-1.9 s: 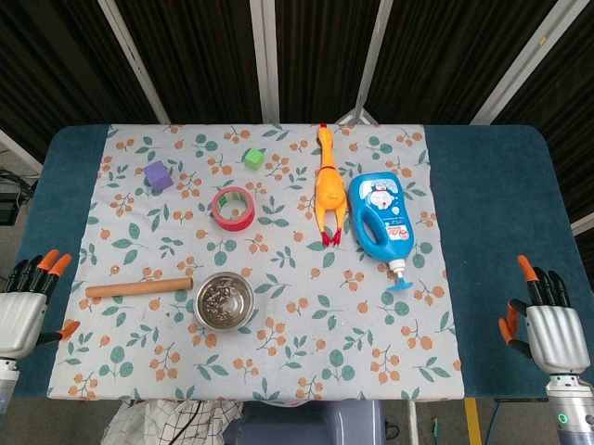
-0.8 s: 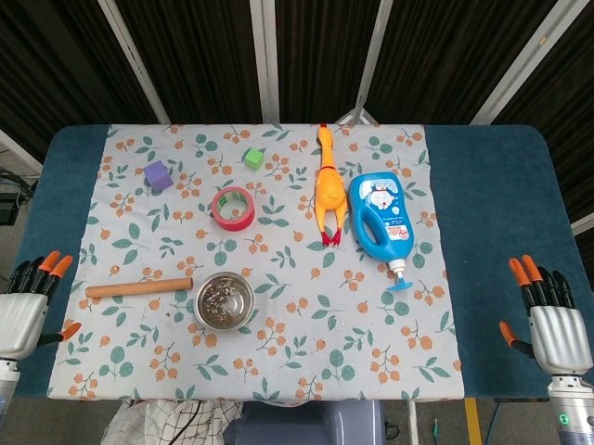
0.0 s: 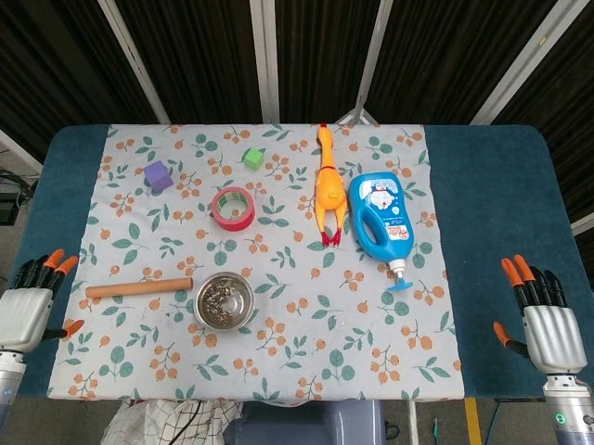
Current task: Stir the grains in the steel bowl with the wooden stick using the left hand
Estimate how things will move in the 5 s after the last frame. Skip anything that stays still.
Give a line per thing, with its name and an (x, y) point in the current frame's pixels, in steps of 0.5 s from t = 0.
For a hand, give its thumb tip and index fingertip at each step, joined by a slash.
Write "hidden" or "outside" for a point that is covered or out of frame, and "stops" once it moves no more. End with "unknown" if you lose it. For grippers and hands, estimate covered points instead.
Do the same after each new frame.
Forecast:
wooden stick: (139, 287) (139, 287) (139, 287) (139, 287) (140, 295) (138, 287) (146, 266) (200, 261) (218, 275) (227, 286) (226, 295)
left robot hand: (83, 322)/(76, 258) (125, 299)/(125, 262) (164, 292)/(164, 271) (174, 293)/(175, 275) (178, 290)/(177, 277) (176, 282)/(174, 269) (179, 258)/(175, 248) (217, 254)/(216, 238) (228, 271)/(230, 258) (234, 282)/(235, 270) (235, 292)/(237, 278)

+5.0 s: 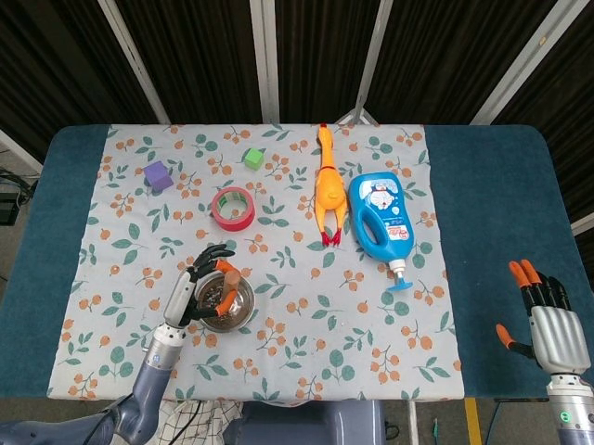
wooden stick: (226, 295) (228, 294) (232, 288) (229, 291) (221, 296) (218, 287) (215, 293) (218, 291) (215, 299) stops
steel bowl with grains: (224, 301) (224, 301) (224, 301) (222, 302) (212, 307) stops
left robot hand: (235, 292)/(237, 278) (236, 292)/(238, 278) (241, 284)/(246, 271) (238, 287)/(244, 275) (236, 295)/(239, 280) (233, 286)/(237, 273) (230, 294)/(234, 279) (233, 291)/(237, 277) (230, 300)/(235, 286) stops

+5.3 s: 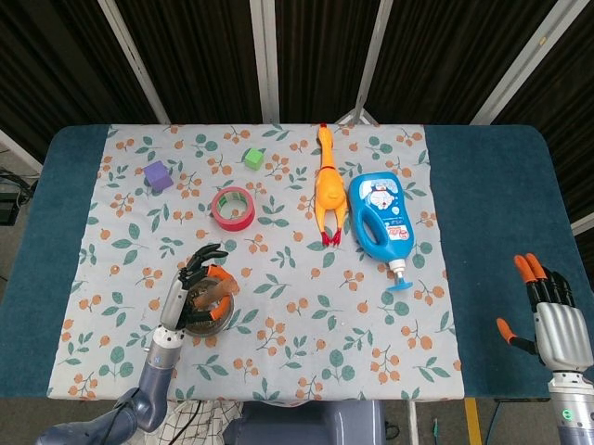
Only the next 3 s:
wooden stick: (212, 296) (206, 282) (170, 268) (126, 265) (105, 270) (113, 267) (121, 249)
left robot hand: (227, 299)/(232, 283) (223, 286)/(227, 272) (196, 265)/(197, 248) (157, 257)/(156, 239) (139, 262)/(140, 244) (146, 272)/(150, 244) (146, 276)/(153, 232)

